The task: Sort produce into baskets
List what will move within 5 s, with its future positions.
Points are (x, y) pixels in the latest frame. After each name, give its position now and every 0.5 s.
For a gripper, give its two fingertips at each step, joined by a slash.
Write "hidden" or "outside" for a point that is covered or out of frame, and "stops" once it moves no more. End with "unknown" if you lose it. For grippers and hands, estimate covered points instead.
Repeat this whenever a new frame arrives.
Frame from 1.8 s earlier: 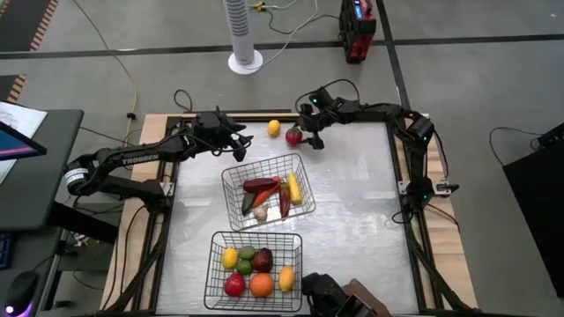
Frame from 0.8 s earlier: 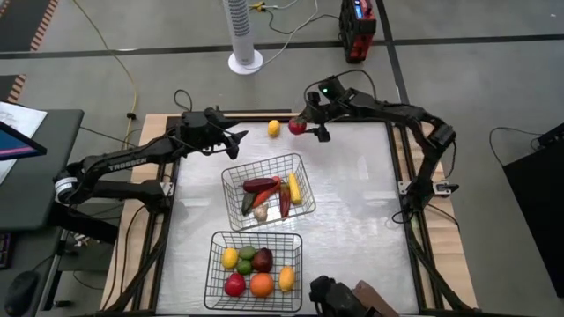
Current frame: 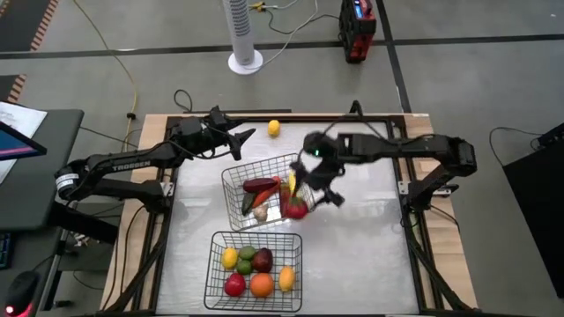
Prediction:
red pomegranate: (297, 208) (291, 233) (284, 258) (282, 266) (283, 263) (283, 260) (283, 260) (283, 258) (282, 261) stops
robot's left gripper: (249, 118)/(255, 128) (251, 128)/(256, 137) (251, 128)/(256, 138) (253, 118)/(257, 124) (258, 117)/(266, 122) (257, 103)/(264, 111) (254, 95)/(259, 104) (250, 96)/(256, 104) (250, 102)/(255, 110) stops
robot's right gripper: (308, 210)/(292, 196) (296, 239)/(280, 223) (300, 247)/(283, 227) (300, 187)/(294, 165) (303, 175)/(303, 155) (306, 163)/(308, 144) (306, 135)/(309, 119) (301, 129)/(304, 116) (295, 129)/(295, 114) (292, 131)/(289, 115) (300, 130)/(300, 114)

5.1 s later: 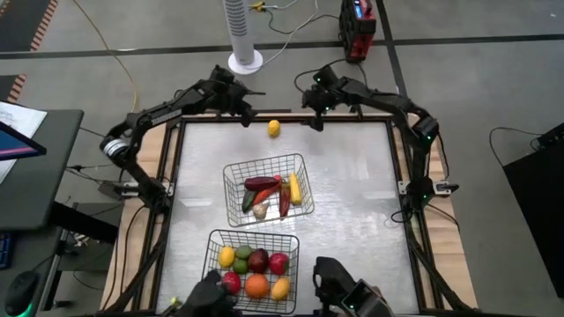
robot's left gripper: (251, 108)/(257, 114) (264, 111)/(270, 116) (268, 121)/(274, 125) (275, 109)/(280, 116) (285, 102)/(288, 111) (290, 109)/(292, 120) (254, 113)/(258, 123) (233, 105)/(239, 114) (226, 101)/(232, 108) (225, 106)/(231, 113) (216, 108)/(223, 116)

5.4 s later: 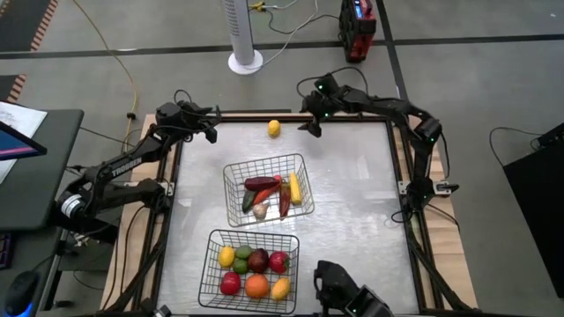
red pomegranate: (279, 262) (279, 262) (279, 262) (279, 262) (279, 262) (282, 260) (287, 258) (300, 249) (308, 247) stops
black wire basket: (249, 270) (249, 270) (249, 270) (249, 270) (249, 270) (254, 268) (261, 268) (276, 261) (286, 260) stops
robot's left gripper: (212, 109)/(220, 115) (216, 111)/(223, 116) (217, 106)/(223, 111) (209, 119)/(214, 123) (219, 124)/(223, 129) (232, 127)/(236, 133) (238, 129)/(241, 135) (251, 128)/(253, 134) (263, 128)/(264, 135) (262, 131)/(264, 138) (253, 122)/(255, 129)
robot's right gripper: (298, 130)/(300, 114) (295, 127)/(300, 113) (294, 130)/(300, 117) (291, 144)/(296, 129) (295, 140)/(301, 124) (295, 142)/(301, 127) (294, 141)/(300, 126) (294, 139)/(300, 124) (294, 138)/(301, 123) (296, 137)/(303, 122) (305, 130)/(313, 116)

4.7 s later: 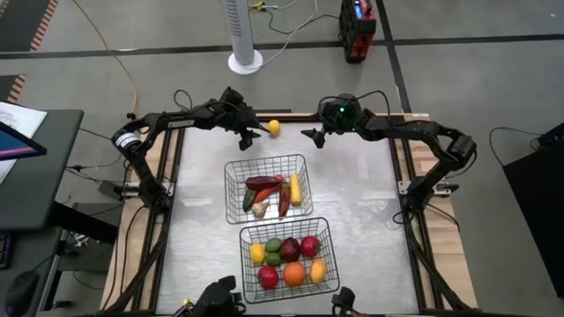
red pomegranate: (310, 246) (310, 246) (310, 246) (312, 246) (319, 245) (325, 244) stops
yellow lemon: (274, 129) (274, 129) (274, 129) (274, 129) (274, 129) (274, 128) (274, 128) (274, 128) (267, 128) (270, 165) (280, 228)
black wire basket: (289, 259) (289, 259) (289, 259) (293, 260) (300, 260) (307, 259) stops
robot's left gripper: (259, 129)/(261, 136) (249, 115)/(252, 122) (257, 115)/(259, 122) (266, 118)/(267, 132) (269, 118)/(270, 133) (276, 118)/(277, 133) (274, 121)/(274, 136) (274, 123)/(274, 135) (264, 126)/(264, 137) (276, 136)/(272, 148) (283, 226)/(271, 237)
robot's right gripper: (300, 133)/(308, 119) (305, 132)/(313, 118) (304, 133)/(312, 119) (304, 133)/(312, 118) (304, 133)/(312, 118) (303, 134)/(311, 120) (302, 136)/(309, 121) (302, 136)/(309, 121) (303, 134)/(311, 119) (313, 124)/(322, 110) (325, 134)/(334, 121)

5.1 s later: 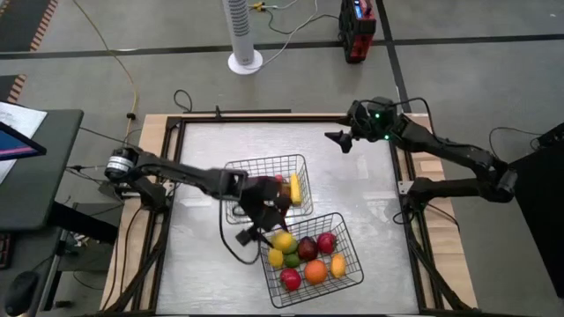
yellow lemon: (282, 240) (280, 250) (278, 259) (277, 267) stops
robot's left gripper: (286, 233)/(274, 244) (296, 243)/(283, 261) (297, 227)/(288, 250) (269, 210)/(269, 232) (250, 201)/(250, 221) (235, 194)/(235, 213) (227, 194)/(226, 214) (218, 204)/(213, 225) (208, 224)/(196, 242) (209, 221)/(197, 240) (212, 220)/(200, 238)
robot's right gripper: (325, 134)/(334, 121) (327, 139)/(337, 126) (343, 147)/(349, 134) (350, 159)/(355, 146) (353, 171)/(362, 155) (364, 171)/(371, 153) (373, 160)/(383, 142) stops

